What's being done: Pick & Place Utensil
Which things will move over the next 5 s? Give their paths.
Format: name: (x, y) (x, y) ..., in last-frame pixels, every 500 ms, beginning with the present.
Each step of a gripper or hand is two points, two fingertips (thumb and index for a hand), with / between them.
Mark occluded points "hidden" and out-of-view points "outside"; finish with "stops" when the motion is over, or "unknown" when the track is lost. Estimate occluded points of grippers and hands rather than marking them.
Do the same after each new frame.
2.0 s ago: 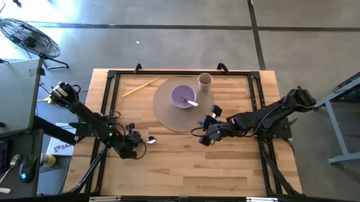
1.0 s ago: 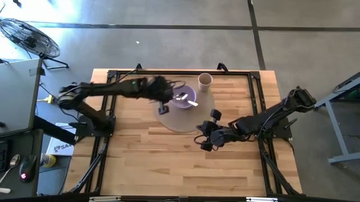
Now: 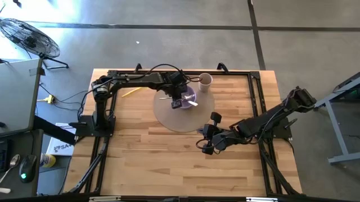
wooden chopstick: (141, 87) (141, 87) (141, 87) (141, 87) (141, 87) (141, 87) (140, 88) (140, 89) (139, 90) (138, 97) (144, 111)
robot's left gripper: (181, 95)/(181, 97) (178, 86)/(179, 90) (143, 69)/(145, 73) (141, 78)/(144, 80) (144, 82)/(148, 86) (144, 85)/(148, 88) (145, 86)/(148, 88) (146, 87)/(146, 87) (143, 87)/(143, 87) (142, 94)/(142, 94) (146, 107)/(146, 107)
robot's right gripper: (197, 131)/(197, 131) (197, 131)/(197, 131) (197, 131)/(197, 131) (196, 131)/(196, 130) (195, 131)/(196, 130) (195, 131)/(196, 130) (195, 131)/(196, 130) (195, 131)/(196, 130) (195, 131)/(196, 130) (193, 129)/(193, 127) (173, 124)/(174, 120)

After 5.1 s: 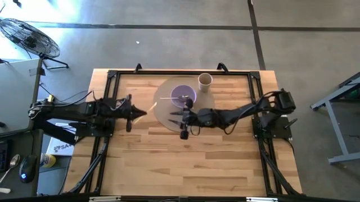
wooden chopstick: (145, 113) (147, 122) (147, 122) (149, 121) (150, 119) (168, 99) (206, 67) (206, 76) (205, 80) stops
robot's left gripper: (147, 112)/(147, 112) (149, 120)/(149, 120) (149, 120)/(149, 120) (149, 120)/(149, 120) (149, 119)/(149, 121) (145, 121)/(143, 128) stops
robot's right gripper: (169, 120)/(170, 115) (151, 119)/(152, 110) (151, 125)/(151, 118) (149, 120)/(150, 114) (150, 116)/(150, 116) (163, 97)/(163, 97) (209, 60)/(209, 59) (205, 59)/(205, 59) (204, 62)/(207, 61) (215, 58)/(223, 54) (213, 85)/(217, 79)

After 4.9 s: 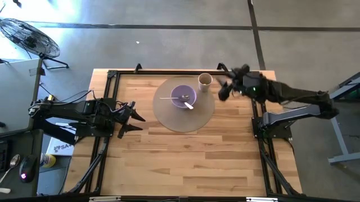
robot's left gripper: (145, 121)/(143, 128) (145, 121)/(143, 128) (145, 121)/(143, 128) (142, 115)/(140, 124) (143, 111)/(142, 119) (145, 110)/(146, 117) (145, 111)/(146, 119) (145, 111)/(145, 119) (141, 107)/(141, 115) (144, 118)/(143, 125) (144, 118)/(143, 125)
robot's right gripper: (216, 77)/(221, 71) (222, 102)/(223, 96) (223, 107)/(223, 101) (231, 114)/(230, 107) (230, 116)/(229, 109) (230, 114)/(230, 108) (226, 116)/(226, 110) stops

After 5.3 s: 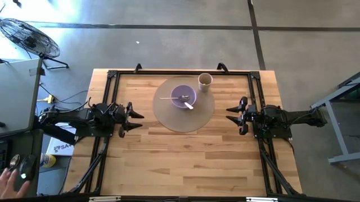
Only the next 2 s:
human hand: (28, 182)/(16, 170) (30, 178)/(22, 169) stops

